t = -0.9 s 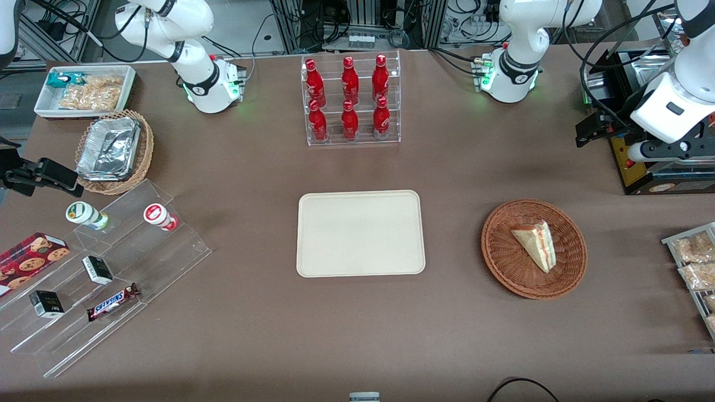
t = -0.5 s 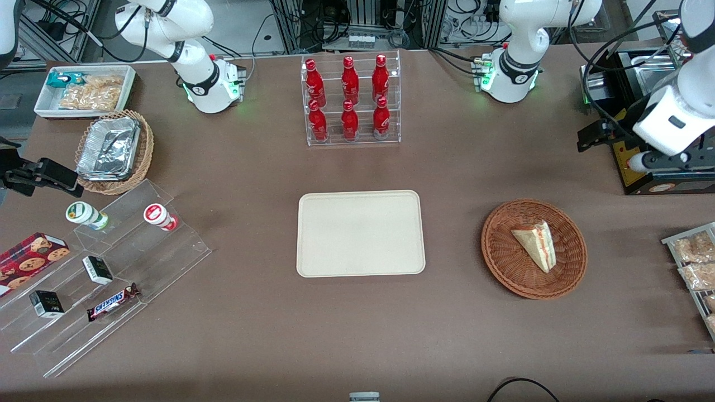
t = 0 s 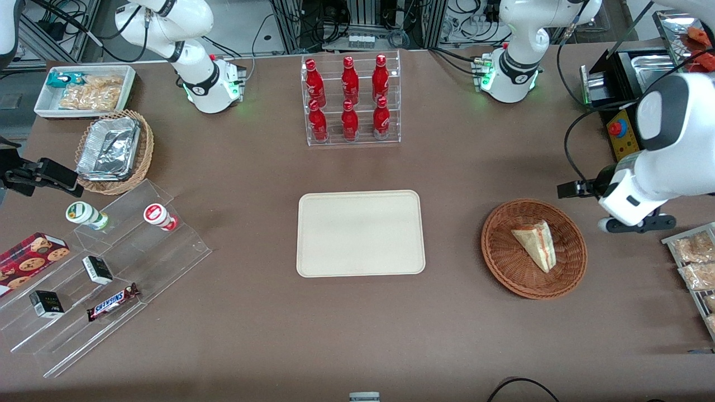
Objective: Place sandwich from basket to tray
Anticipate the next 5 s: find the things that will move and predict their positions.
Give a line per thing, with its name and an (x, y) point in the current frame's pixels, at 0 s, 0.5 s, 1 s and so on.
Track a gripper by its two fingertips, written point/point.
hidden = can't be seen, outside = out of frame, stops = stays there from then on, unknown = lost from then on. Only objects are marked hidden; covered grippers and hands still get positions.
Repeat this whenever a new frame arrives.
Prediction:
triangular sandwich: (536, 245) (536, 245) (536, 245) (536, 245) (537, 247) (503, 246) (449, 242) (394, 239) (373, 238) stops
gripper: (561, 194)/(598, 191) (544, 215)/(578, 210) (532, 233)/(559, 219) (526, 243)/(550, 227) (527, 241)/(540, 231) (527, 239)/(531, 237) (447, 230)/(452, 229) (389, 224)/(393, 224) (367, 226)/(376, 225) (376, 226)/(408, 221) (442, 215)/(477, 206)

